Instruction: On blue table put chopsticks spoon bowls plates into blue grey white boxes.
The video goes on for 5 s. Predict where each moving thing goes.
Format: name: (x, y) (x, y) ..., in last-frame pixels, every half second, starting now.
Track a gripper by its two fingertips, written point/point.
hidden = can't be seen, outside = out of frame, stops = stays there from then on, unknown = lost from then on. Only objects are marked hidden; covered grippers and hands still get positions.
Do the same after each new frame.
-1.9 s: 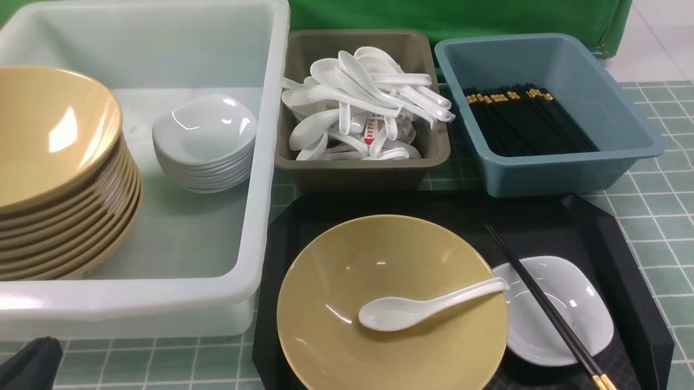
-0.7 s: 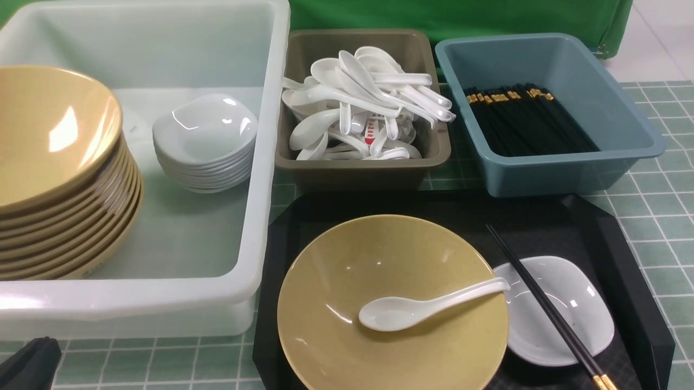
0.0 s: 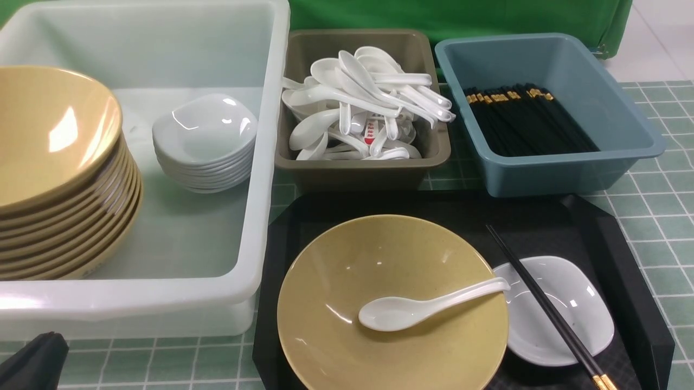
black chopsticks with gold ends: (550, 309) (550, 309) (550, 309) (550, 309) (550, 309) (550, 309) (548, 310) (572, 188) (553, 102) (496, 94) (502, 93)
robot's left gripper: (52, 348)/(52, 348) (41, 308)/(41, 308) (16, 298)/(16, 298) (8, 265)/(8, 265) (117, 238)/(117, 238) (322, 257)/(322, 257) (333, 243)/(333, 243) (391, 170)/(391, 170) (425, 22)/(425, 22) (310, 95)/(310, 95) (243, 197)/(244, 197)
robot's right gripper: outside outside outside outside (655, 294)/(658, 292) (558, 330)/(585, 310) (535, 334)/(556, 322) (570, 240)/(583, 232) (557, 40)/(571, 38) (507, 99)/(543, 86) (436, 252)/(445, 208)

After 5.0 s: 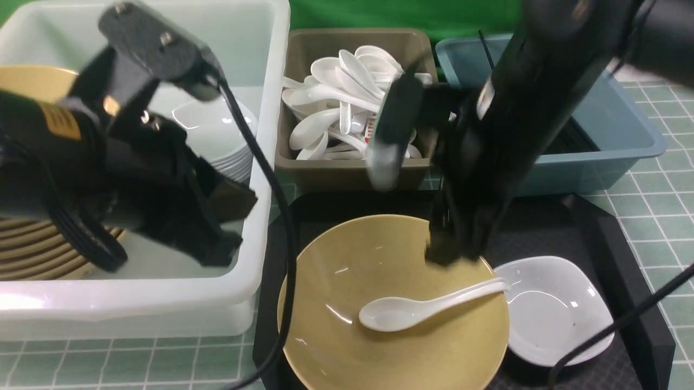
white soup spoon: (426, 307) (426, 307) (398, 213) (376, 162) (354, 110) (349, 100) (349, 100) hidden hidden (349, 100) hidden
large tan bowl: (393, 308) (394, 309) (396, 310) (395, 309) (395, 308) (398, 310) (384, 256) (237, 101) (122, 113) (30, 124) (30, 124)
robot's left gripper: (243, 197)/(244, 197) (244, 231)/(244, 231) (173, 141)/(173, 141) (181, 118)/(181, 118) (293, 144)/(314, 157) (346, 214)/(379, 240) (359, 213)/(361, 215) (87, 23)/(89, 23) outside outside (348, 169)/(392, 191)
robot's right gripper: (436, 252)/(445, 208) (442, 340)/(436, 300) (406, 240)/(406, 222) (354, 24)/(371, 10) (403, 12)/outside (525, 134)/(527, 132) (512, 163)/(514, 160) (314, 106)/(316, 100) (283, 139)/(284, 133) (387, 138)/(389, 132) (629, 250)/(632, 246)

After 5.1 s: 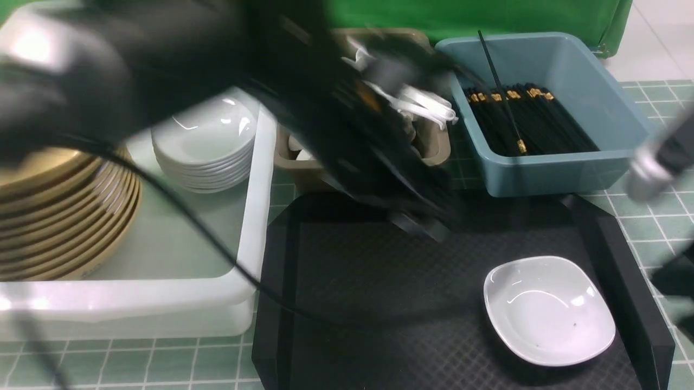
small white dish: (550, 310) (550, 310) (506, 267) (316, 143) (189, 83) (202, 118) (206, 125) stops
robot's left gripper: (394, 199)/(436, 223) (480, 279)/(519, 301) (499, 259)/(501, 261) outside (165, 71)/(167, 71) (139, 57)/(183, 66) outside (84, 229)/(85, 229) (56, 295)/(57, 295) (58, 314)/(59, 314) (58, 314)/(59, 314)
robot's right gripper: (662, 283)/(665, 279) outside outside (462, 129)/(465, 124) (409, 144)/(412, 139) (419, 145)/(421, 140) (480, 161)/(483, 156) (563, 253)/(567, 248) (591, 244)/(595, 238) (590, 245)/(595, 237) outside

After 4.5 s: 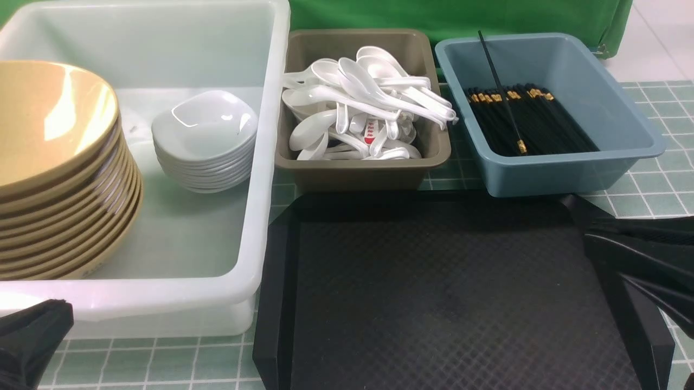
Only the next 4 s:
robot's left gripper: (58, 314)/(59, 314) (58, 314)/(59, 314) (58, 314)/(59, 314) (58, 314)/(59, 314) (50, 285)/(50, 285) (38, 349)/(38, 349) (43, 352)/(43, 352) stops
robot's right gripper: (590, 245)/(595, 237) outside outside stops

